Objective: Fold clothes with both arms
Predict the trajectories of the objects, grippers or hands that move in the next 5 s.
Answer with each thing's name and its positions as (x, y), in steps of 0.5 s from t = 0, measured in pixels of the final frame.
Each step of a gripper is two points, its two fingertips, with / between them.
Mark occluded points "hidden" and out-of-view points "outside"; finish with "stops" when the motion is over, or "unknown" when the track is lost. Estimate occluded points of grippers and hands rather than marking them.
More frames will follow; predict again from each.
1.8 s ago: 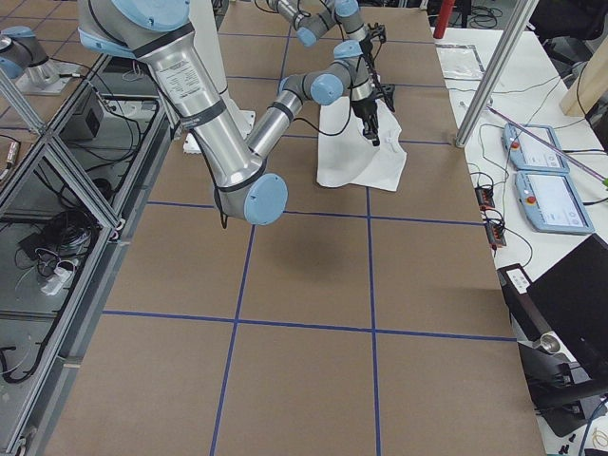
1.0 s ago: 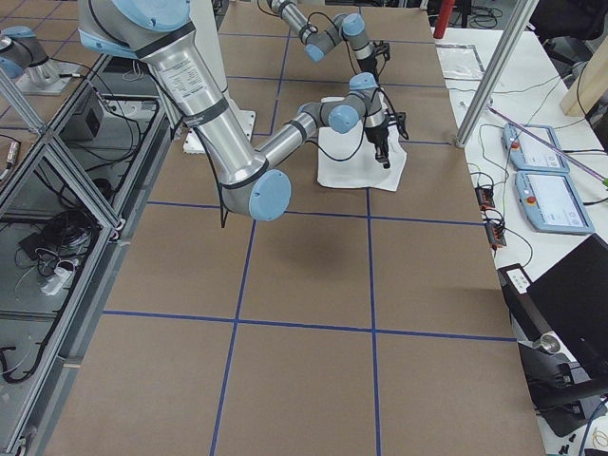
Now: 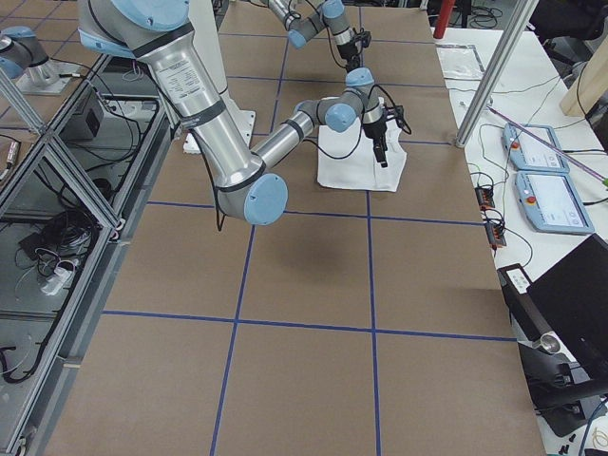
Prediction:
white shirt: (360, 143) (360, 143) (360, 143) (360, 143) (360, 143) (358, 131) (364, 120) (381, 109) stops
robot's left gripper: (360, 76)/(357, 86) (336, 90)/(333, 99) (330, 97)/(327, 104) (328, 102)/(327, 105) (327, 102)/(327, 103) (338, 93)/(338, 94) (375, 71)/(375, 71) (403, 73)/(403, 73) (407, 68)/(404, 76) (401, 61)/(395, 73) (398, 60)/(394, 72)
robot's right gripper: (385, 153)/(385, 167) (382, 150)/(383, 166) (382, 150)/(383, 166) (382, 150)/(382, 166) (381, 150)/(381, 166) (379, 148)/(379, 164) (376, 144)/(376, 160) (372, 140)/(373, 157) (372, 130)/(371, 147) (382, 117)/(380, 133) (385, 125)/(383, 136)

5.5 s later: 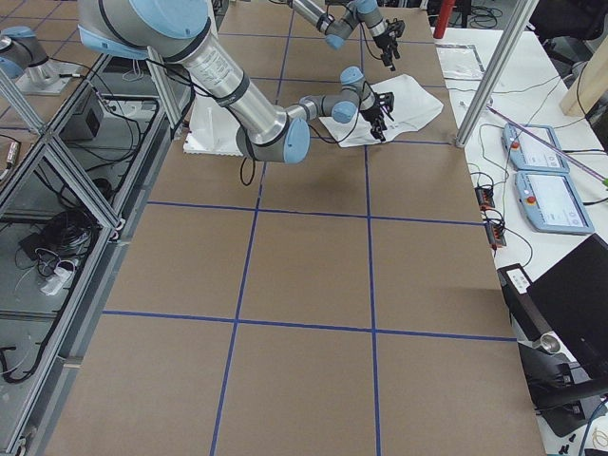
white shirt: (381, 110) (381, 110) (381, 110) (380, 112) (375, 122) (367, 131) (356, 139) (351, 142) stops
robot's right gripper: (385, 131)/(384, 141) (384, 133)/(383, 143) (383, 136)/(383, 143) (383, 137)/(383, 138) (368, 139)/(368, 139) (333, 149)/(333, 150) (321, 153)/(321, 154) (324, 142)/(324, 151) (326, 131)/(326, 144) (317, 140)/(318, 151) (314, 143)/(315, 153)

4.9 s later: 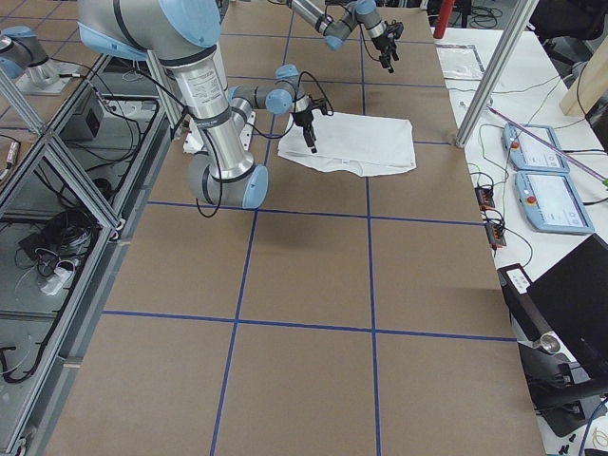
robot's right gripper: (314, 142)/(315, 153) (313, 145)/(313, 156) (312, 147)/(313, 157) (312, 153)/(313, 163) (309, 159)/(310, 168) (314, 138)/(316, 150) (315, 137)/(318, 149) (314, 143)/(317, 151) (316, 146)/(317, 147) (314, 156)/(314, 156) (312, 164)/(312, 166)

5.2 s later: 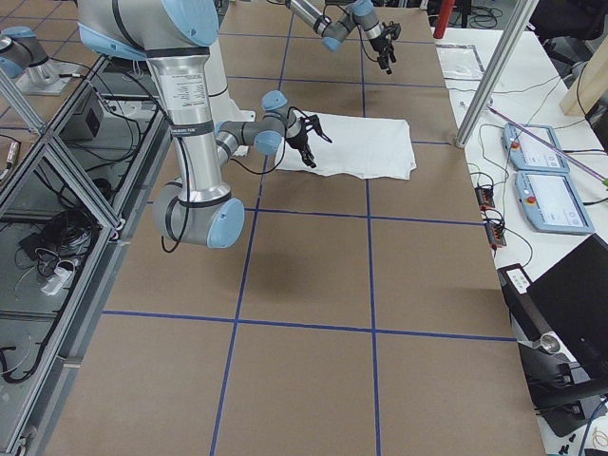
robot's left gripper: (394, 64)/(389, 75) (388, 64)/(383, 73) (343, 71)/(339, 73) (308, 90)/(305, 92) (303, 106)/(300, 109) (297, 110)/(294, 114) (295, 113)/(292, 116) stops
robot's right gripper: (313, 159)/(315, 167) (319, 140)/(322, 156) (307, 137)/(307, 156) (294, 142)/(293, 163) (293, 145)/(292, 166) (293, 146)/(292, 167) (293, 147)/(292, 167) (293, 147)/(292, 168) (292, 147)/(291, 168) (291, 144)/(284, 163) (286, 145)/(276, 159)

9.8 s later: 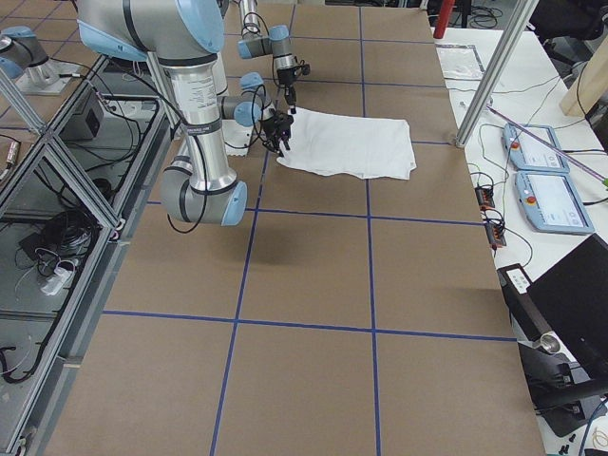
white shirt: (347, 144) (347, 144) (338, 139) (322, 133) (319, 131) (326, 133) (332, 134) (334, 137) stops
robot's left gripper: (294, 115)/(294, 115) (294, 114)/(293, 114) (289, 99)/(288, 99) (275, 70)/(275, 70) (292, 81)/(292, 81) (323, 85)/(323, 85) (348, 96)/(348, 96) (354, 109)/(354, 110) (355, 112)/(355, 112) (355, 98)/(352, 106) (354, 94)/(349, 103)
robot's right gripper: (289, 149)/(281, 157) (288, 149)/(286, 151) (289, 134)/(287, 135) (273, 113)/(272, 115) (288, 113)/(287, 114) (318, 115)/(317, 117) (336, 124)/(335, 126) (346, 134)/(345, 136) (352, 136)/(349, 141) (353, 125)/(344, 139) (353, 132)/(344, 146)

